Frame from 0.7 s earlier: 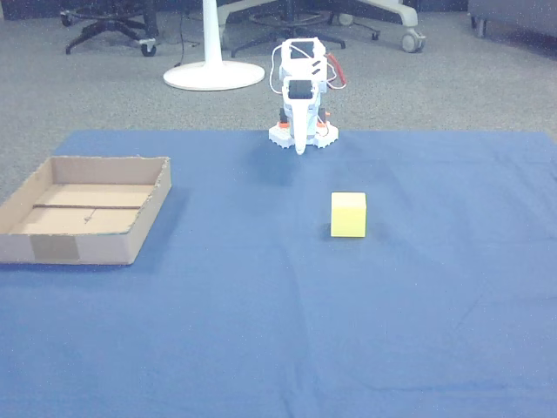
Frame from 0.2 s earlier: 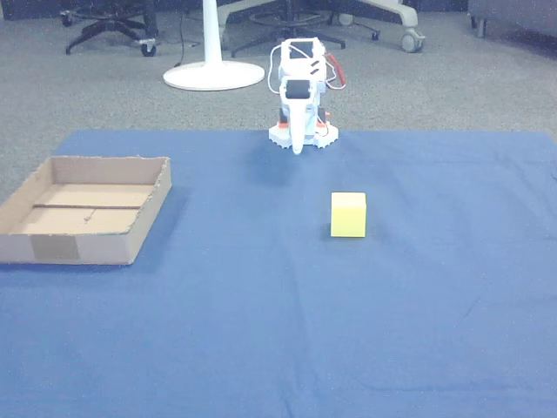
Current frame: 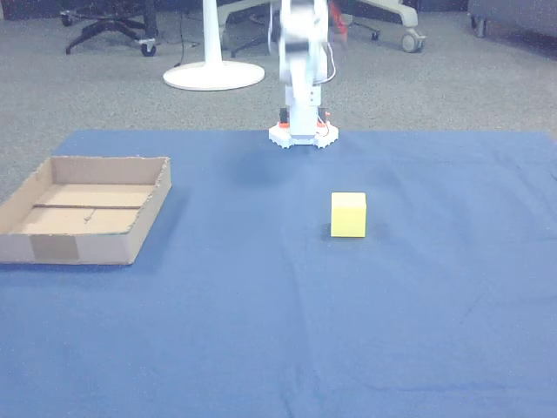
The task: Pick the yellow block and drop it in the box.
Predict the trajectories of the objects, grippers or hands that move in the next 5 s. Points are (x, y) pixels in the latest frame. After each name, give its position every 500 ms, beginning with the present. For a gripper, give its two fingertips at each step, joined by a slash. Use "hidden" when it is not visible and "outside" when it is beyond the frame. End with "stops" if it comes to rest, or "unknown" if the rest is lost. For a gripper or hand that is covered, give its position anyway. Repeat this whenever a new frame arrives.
yellow block: (348, 214) (348, 214) (349, 213) (349, 211) (291, 202) (193, 190) (96, 178) (86, 199) (82, 203) stops
white robot gripper: (301, 98)/(302, 101) (330, 144)/(325, 147) (349, 179)/(340, 181) (350, 200)/(343, 197) (290, 199)/(289, 197) (188, 185)/(199, 185) (86, 171)/(108, 173) (165, 161)/(178, 164) (297, 144)/(298, 142) (298, 148)/(299, 146) (300, 152)/(300, 150)

